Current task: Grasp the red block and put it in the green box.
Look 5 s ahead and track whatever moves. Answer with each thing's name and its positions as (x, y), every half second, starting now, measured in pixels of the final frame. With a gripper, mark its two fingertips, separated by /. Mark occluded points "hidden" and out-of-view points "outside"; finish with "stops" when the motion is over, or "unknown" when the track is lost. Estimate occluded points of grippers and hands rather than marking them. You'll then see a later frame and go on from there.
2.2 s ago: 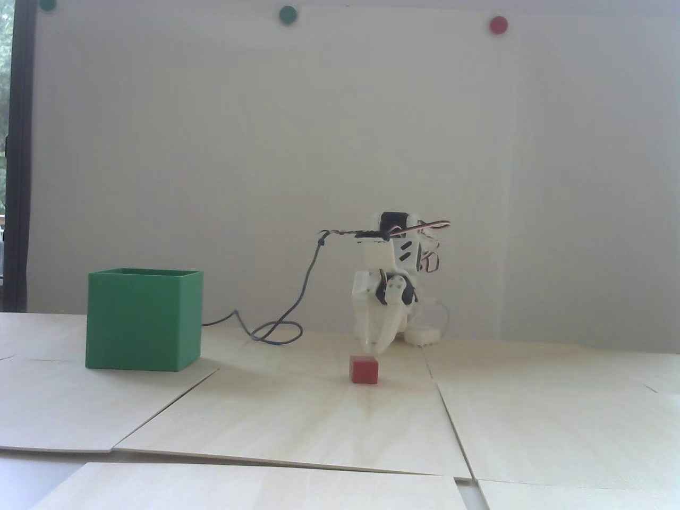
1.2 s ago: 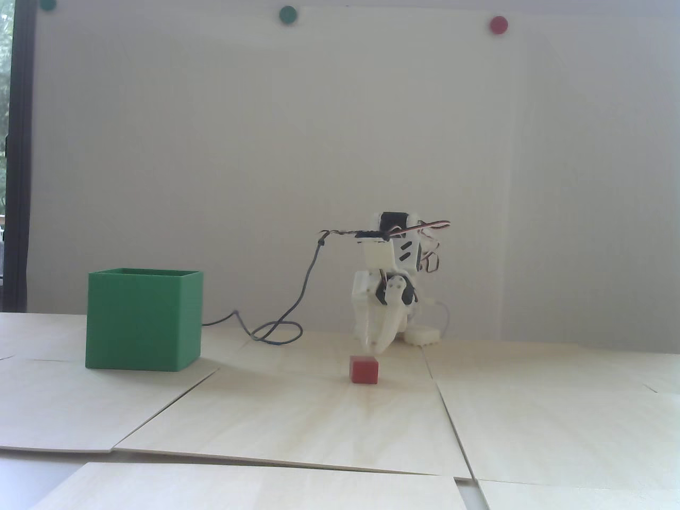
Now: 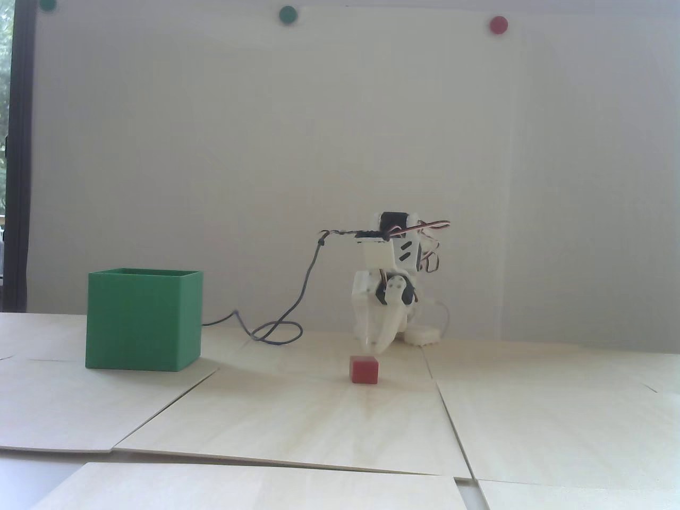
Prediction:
gripper: (374, 353)/(374, 353) (374, 353)/(374, 353) (378, 352)/(378, 352) (372, 320)/(381, 320) (363, 319)/(373, 320) (357, 331)/(368, 332) (357, 349)/(367, 350) (354, 325)/(365, 325) (363, 347)/(375, 347) (363, 359)/(375, 359) (365, 369)/(377, 370)

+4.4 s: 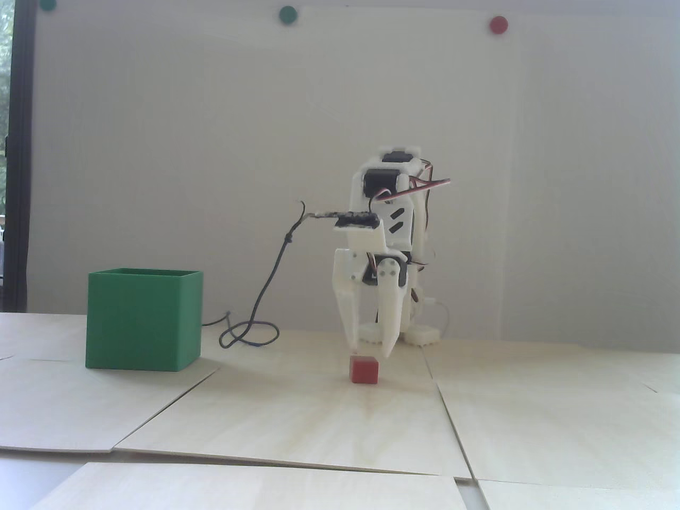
gripper: (363, 351)/(375, 351) (365, 369)/(377, 370) (365, 383)/(378, 384) (365, 384)/(372, 385) (353, 363)/(360, 364) (326, 250)/(326, 250) (307, 223)/(309, 223) (318, 298)/(331, 299) (315, 342)/(327, 343) (339, 345)/(353, 346) (339, 345)/(353, 346)

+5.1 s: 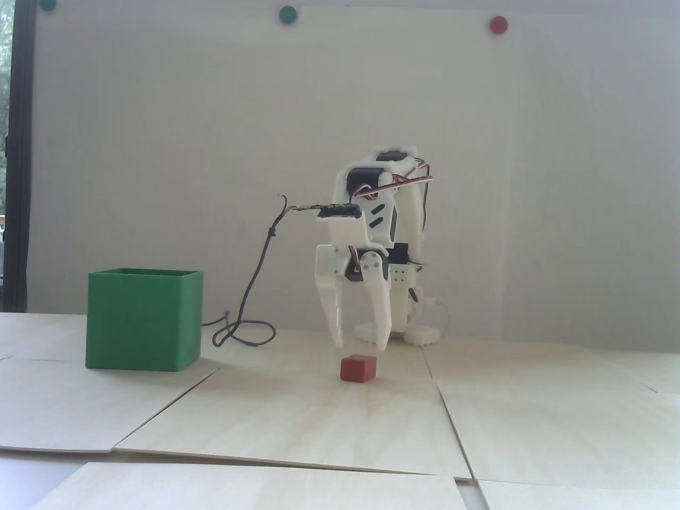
red block: (358, 369) (356, 369) (352, 369) (316, 309) (238, 231) (201, 223) (189, 218) (152, 219) (128, 252) (116, 276) hidden
gripper: (339, 346)/(359, 347) (338, 371)/(360, 373) (336, 378)/(345, 379) (309, 348)/(318, 349) (221, 216)/(228, 216) (181, 213)/(185, 214) (181, 218)/(186, 218) (139, 215)/(144, 214) (113, 218)/(117, 218) (107, 217)/(115, 217) (178, 211)/(179, 211)

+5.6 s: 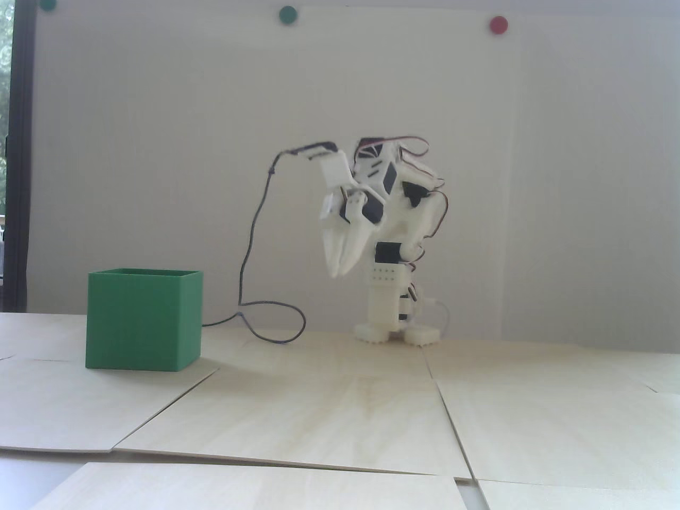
gripper: (327, 267)/(328, 267) (365, 337)/(365, 337) (378, 346)/(378, 346) (380, 352)/(380, 352) stops

